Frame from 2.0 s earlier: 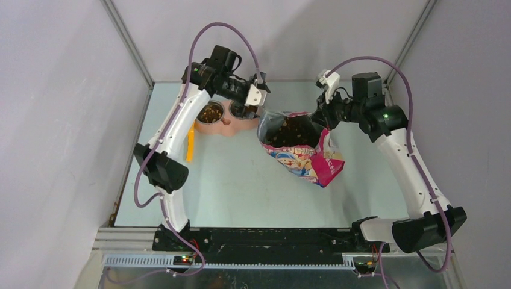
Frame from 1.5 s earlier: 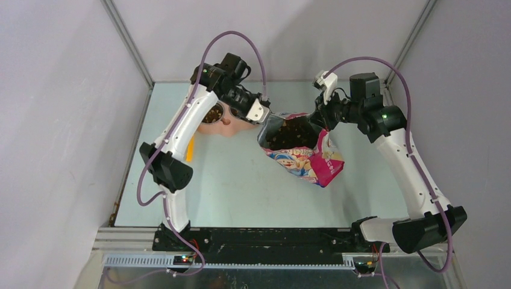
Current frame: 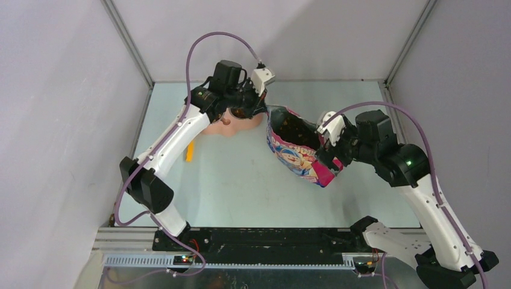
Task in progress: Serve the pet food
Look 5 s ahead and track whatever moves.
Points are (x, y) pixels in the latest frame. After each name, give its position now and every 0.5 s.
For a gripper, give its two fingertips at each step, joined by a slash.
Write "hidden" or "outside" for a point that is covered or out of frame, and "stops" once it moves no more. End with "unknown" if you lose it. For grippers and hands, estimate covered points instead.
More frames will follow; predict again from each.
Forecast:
pink and blue cat food bag: (300, 147) (301, 146) (301, 145) (302, 144) (305, 141) (307, 139) (307, 142) (307, 145) (306, 146) (301, 147) (300, 148)
robot's left gripper: (267, 109)/(267, 109) (267, 107)/(267, 107) (267, 104)/(267, 104) (267, 102)/(267, 102) (263, 106)/(263, 106) (263, 94)/(269, 117) (272, 105)/(269, 125) (274, 119)/(273, 126) (272, 117)/(272, 117) (267, 130)/(267, 130) (267, 127)/(268, 138)
robot's right gripper: (319, 160)/(332, 138) (314, 157)/(324, 141) (319, 150)/(322, 145) (329, 142)/(329, 142) (344, 133)/(344, 133) (340, 131)/(340, 131) (338, 137)/(338, 137) (339, 138)/(339, 138) (339, 137)/(339, 137) (337, 131)/(338, 130) (324, 138)/(332, 125)

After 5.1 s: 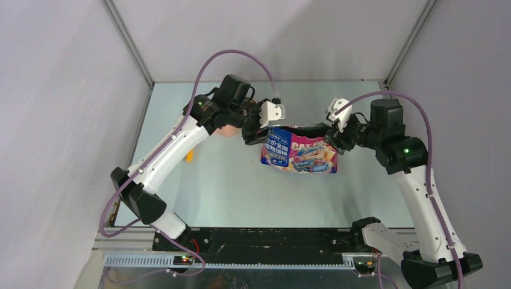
robot's left gripper: (269, 125)/(270, 142) (278, 131)/(278, 140) (276, 131)/(276, 131) (272, 130)/(273, 139) (266, 134)/(266, 134) (254, 127)/(257, 136) (263, 134)/(263, 139) (265, 131)/(265, 131) (264, 132)/(264, 132) (265, 133)/(265, 133) (272, 133)/(274, 144)
robot's right gripper: (323, 139)/(331, 126) (325, 140)/(333, 127) (326, 142)/(334, 128) (314, 147)/(321, 126) (299, 143)/(305, 122) (286, 140)/(291, 120) (274, 136)/(275, 127) (276, 127)/(276, 127) (274, 130)/(277, 122) (271, 132)/(273, 126) (272, 131)/(272, 131)

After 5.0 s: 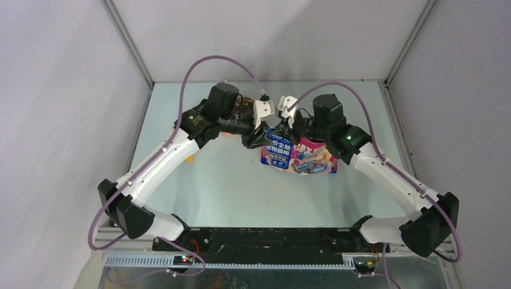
robot's left gripper: (272, 133)/(274, 144) (275, 130)/(278, 144) (270, 134)/(271, 140) (269, 134)/(269, 134) (267, 134)/(267, 134) (266, 135)/(266, 135) (265, 136)/(265, 136) (262, 136)/(262, 136) stops
robot's right gripper: (272, 131)/(272, 131) (275, 133)/(276, 131) (280, 135)/(284, 125) (281, 133)/(282, 131) (283, 134)/(285, 128) (287, 133)/(287, 133) (290, 133)/(290, 133) (294, 134)/(295, 130) (297, 134)/(300, 128) (303, 132)/(303, 131) (310, 134)/(310, 134)

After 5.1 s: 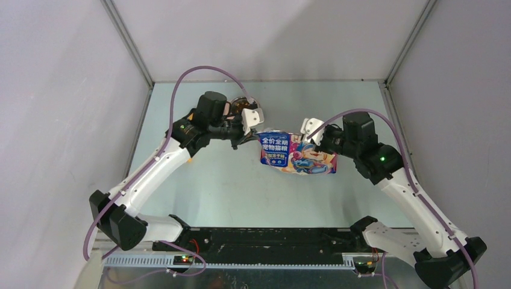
robot's left gripper: (259, 137)/(259, 137) (258, 137)/(258, 137) (257, 137)/(257, 137) (257, 137)/(257, 137) (256, 137)/(256, 137) (255, 137)/(255, 137) (263, 127)/(266, 149) (273, 138)/(274, 145) (274, 137)/(274, 137) stops
robot's right gripper: (310, 134)/(310, 134) (318, 134)/(318, 134) (325, 135)/(325, 134) (334, 135)/(336, 131) (341, 136)/(349, 125) (345, 138)/(352, 128) (317, 144)/(324, 127) (297, 140)/(302, 124) (288, 139)/(290, 130) (289, 132)/(289, 132) (290, 134)/(293, 126)

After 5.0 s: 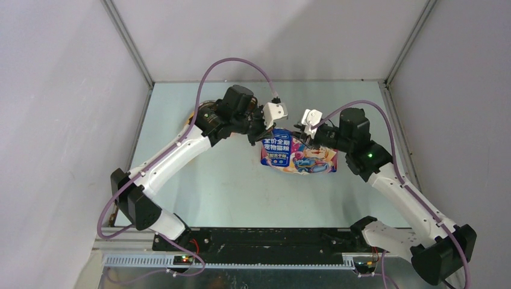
robot's left gripper: (274, 137)/(274, 137) (275, 136)/(275, 136) (275, 136)/(275, 136) (275, 135)/(275, 135) (275, 135)/(275, 135) (275, 135)/(275, 135) (275, 136)/(275, 136) (275, 136)/(275, 136) (286, 133)/(286, 139) (285, 141)/(285, 149) (280, 146)/(280, 155)
robot's right gripper: (290, 134)/(293, 126) (295, 131)/(295, 131) (298, 131)/(300, 125) (302, 129)/(302, 129) (307, 132)/(311, 124) (311, 129)/(311, 129) (317, 127)/(320, 124) (321, 134)/(329, 120) (319, 147)/(324, 132) (312, 141)/(315, 130) (309, 143)/(309, 143)

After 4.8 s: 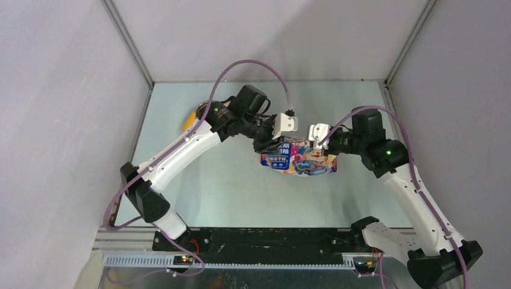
robot's left gripper: (281, 145)/(281, 154) (277, 148)/(277, 157) (276, 150)/(276, 156) (273, 144)/(273, 154) (271, 147)/(271, 158) (267, 148)/(267, 149) stops
robot's right gripper: (309, 140)/(309, 140) (310, 151)/(310, 151) (304, 153)/(304, 142) (297, 150)/(297, 148) (297, 149)/(297, 149) (295, 144)/(295, 144) (291, 149)/(291, 138) (282, 148)/(282, 143) (282, 147)/(282, 147) (291, 146)/(291, 138) (297, 147)/(298, 144)

